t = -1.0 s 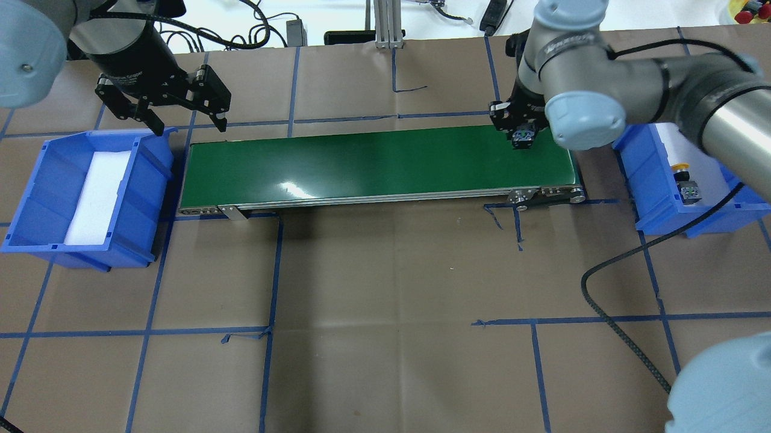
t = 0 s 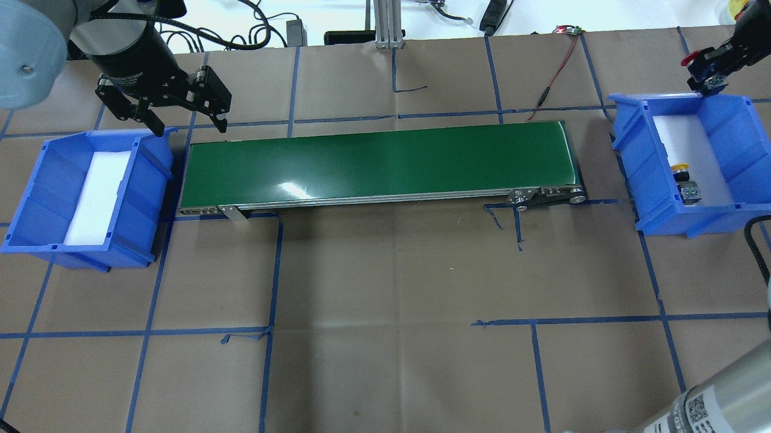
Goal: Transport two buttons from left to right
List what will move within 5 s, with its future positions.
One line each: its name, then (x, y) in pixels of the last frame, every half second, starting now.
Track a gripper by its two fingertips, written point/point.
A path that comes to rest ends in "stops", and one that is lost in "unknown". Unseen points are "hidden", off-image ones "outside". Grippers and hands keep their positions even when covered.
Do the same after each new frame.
red-capped push button: (706, 76) (689, 98) (678, 121) (674, 133) stops
robot's left gripper: (165, 132)/(223, 128) (167, 134)/(224, 130) (167, 135)/(225, 131) (167, 135)/(225, 131) (167, 135)/(224, 131) (166, 140)/(223, 137) (165, 141)/(223, 138) (165, 143)/(223, 139) (167, 154)/(223, 152) (166, 159)/(222, 158) (163, 166)/(219, 166)
robot's right gripper: (694, 82)/(715, 76) (682, 105)/(699, 99) (669, 128)/(686, 123) (666, 140)/(682, 135) (664, 142)/(692, 135) (670, 129)/(711, 119) (696, 79)/(747, 71) (635, 65)/(690, 56) (582, 71)/(645, 67) (541, 122)/(607, 122) (537, 128)/(602, 127)

